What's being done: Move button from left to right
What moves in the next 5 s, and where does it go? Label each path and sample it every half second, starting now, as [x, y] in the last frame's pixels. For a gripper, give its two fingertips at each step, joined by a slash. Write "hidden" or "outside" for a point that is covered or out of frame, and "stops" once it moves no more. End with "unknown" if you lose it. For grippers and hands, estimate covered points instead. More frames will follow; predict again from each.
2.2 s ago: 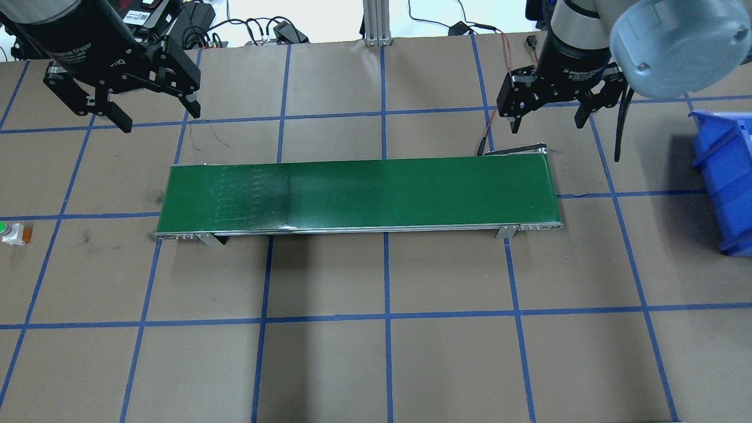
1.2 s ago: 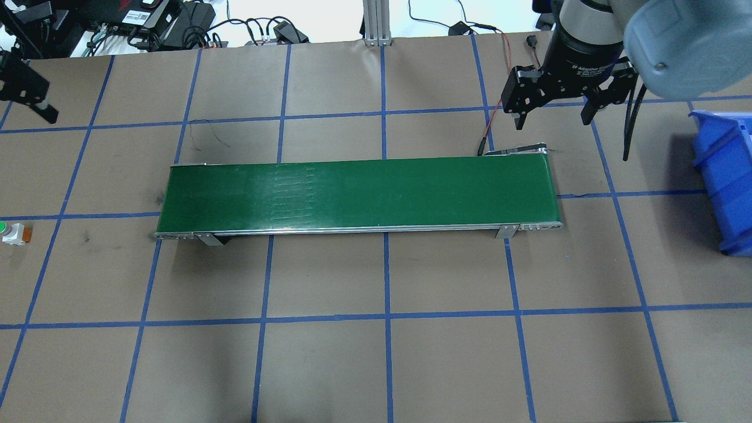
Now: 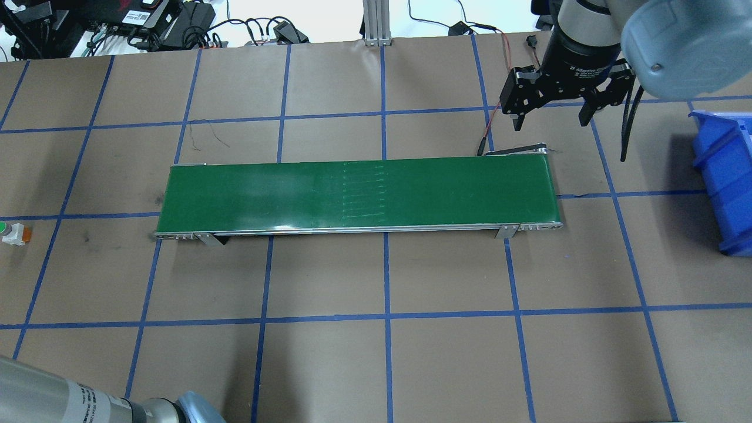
green-capped push button: [15, 234] [15, 234] [15, 234] [15, 234] [15, 234] [11, 234] [4, 233] hidden [94, 152] [151, 178] [173, 192]
robot's left gripper: outside outside outside/[11, 228] outside/[21, 234] outside/[23, 238] [12, 241]/[12, 241] outside [5, 171]/[5, 171] [103, 146]/[103, 146] [157, 188]/[157, 188] [178, 198]/[178, 198]

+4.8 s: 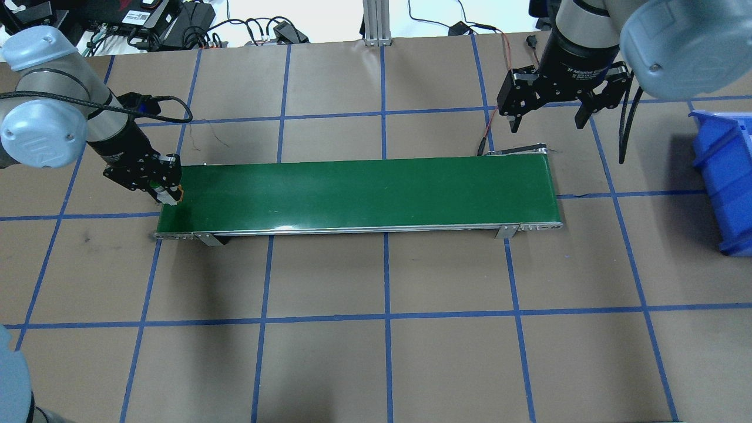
green-capped push button: [168, 194] [177, 189] [187, 186] [216, 183] [246, 182] [275, 181] [304, 180] [334, 179] [365, 177] [396, 177] [427, 176]
robot's left gripper: [170, 198]/[170, 198] [175, 193]/[185, 192] [159, 188]/[201, 183] [163, 190]/[212, 182] [120, 159]/[179, 150] [100, 157]/[160, 144] [86, 159]/[147, 149] stops
robot's right gripper: [515, 129]/[577, 125] [509, 128]/[570, 126] [509, 129]/[570, 127] [510, 130]/[571, 128] [503, 121]/[563, 119] [469, 108]/[521, 111] [440, 114]/[487, 121] [416, 129]/[460, 138] [400, 138]/[443, 148] [399, 151]/[442, 161] [414, 166]/[436, 170]

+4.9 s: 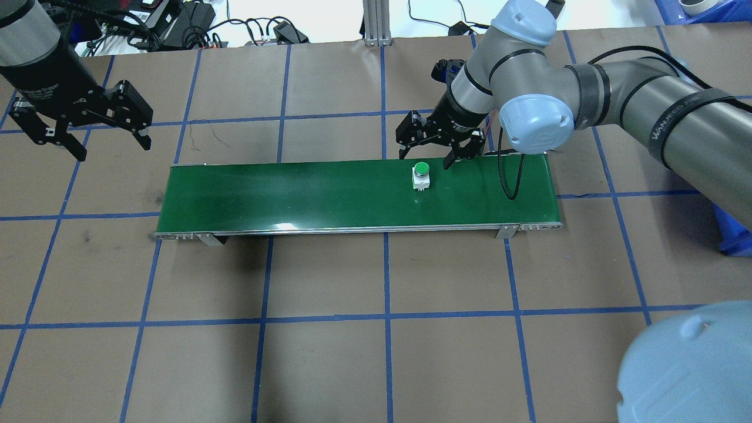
green-capped push button: [421, 176] [447, 177] [482, 167] [566, 130] hidden hidden hidden hidden hidden hidden hidden
robot's left gripper: [86, 157]/[147, 147] [86, 157]/[147, 146] [86, 156]/[147, 146] [86, 155]/[147, 145] [86, 154]/[147, 144] [86, 154]/[147, 144] [86, 154]/[147, 144] [86, 152]/[147, 142] [84, 136]/[144, 126] [88, 135]/[148, 125] [89, 144]/[149, 126]
robot's right gripper: [406, 161]/[434, 168] [447, 185]/[447, 185] [467, 181]/[467, 181] [555, 135]/[555, 135] [734, 132]/[734, 132] outside outside outside outside outside outside

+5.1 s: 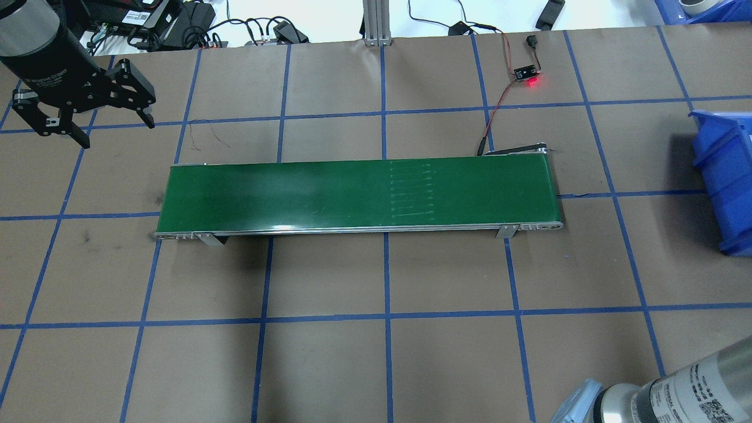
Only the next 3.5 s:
robot's left gripper: [90, 144]/[151, 125] [92, 141]/[152, 123] [92, 140]/[152, 124] [92, 138]/[152, 123] [98, 138]/[158, 124] [119, 138]/[178, 125] stops
robot's right gripper: outside outside [688, 110]/[738, 107] [511, 102]/[569, 104] [472, 112]/[531, 115] stops

